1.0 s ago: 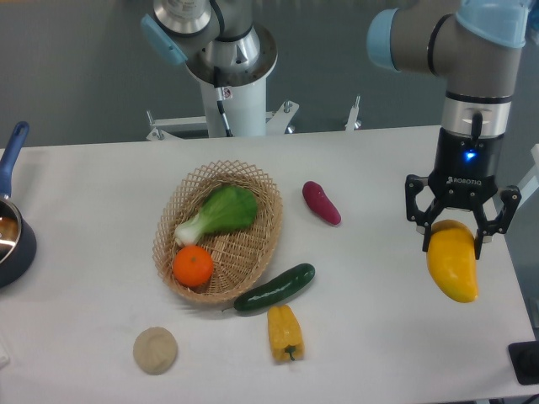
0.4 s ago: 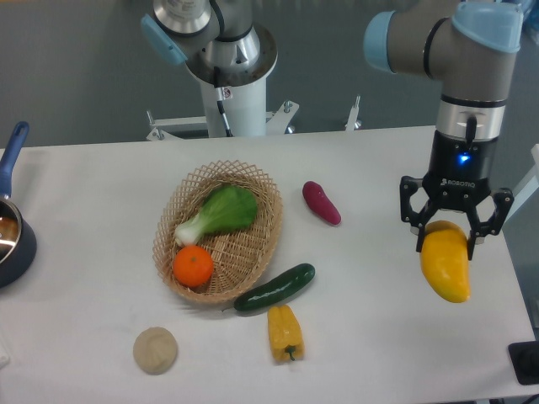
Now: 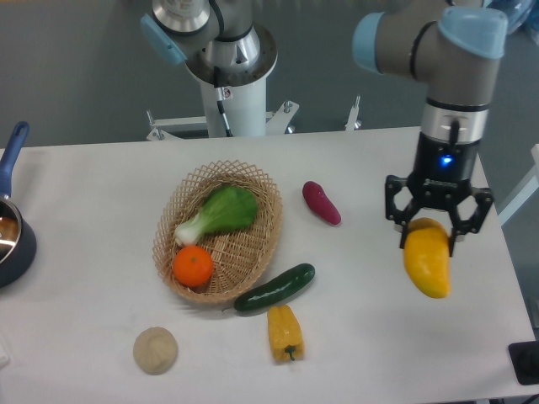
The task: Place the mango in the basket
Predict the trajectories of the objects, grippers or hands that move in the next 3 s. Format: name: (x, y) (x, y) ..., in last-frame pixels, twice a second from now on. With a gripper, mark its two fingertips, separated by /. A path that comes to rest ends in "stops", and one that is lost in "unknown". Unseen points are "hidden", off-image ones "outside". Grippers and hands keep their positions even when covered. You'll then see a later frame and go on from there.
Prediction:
yellow mango: (427, 258) (348, 245) (262, 247) (237, 248) (236, 246) (237, 250) (238, 253)
gripper: (447, 252)/(429, 250) (361, 239)/(347, 235) (276, 244)/(263, 240) (255, 246)/(243, 240) (260, 241)/(243, 231) (276, 246)/(236, 224) (341, 252)/(293, 237)

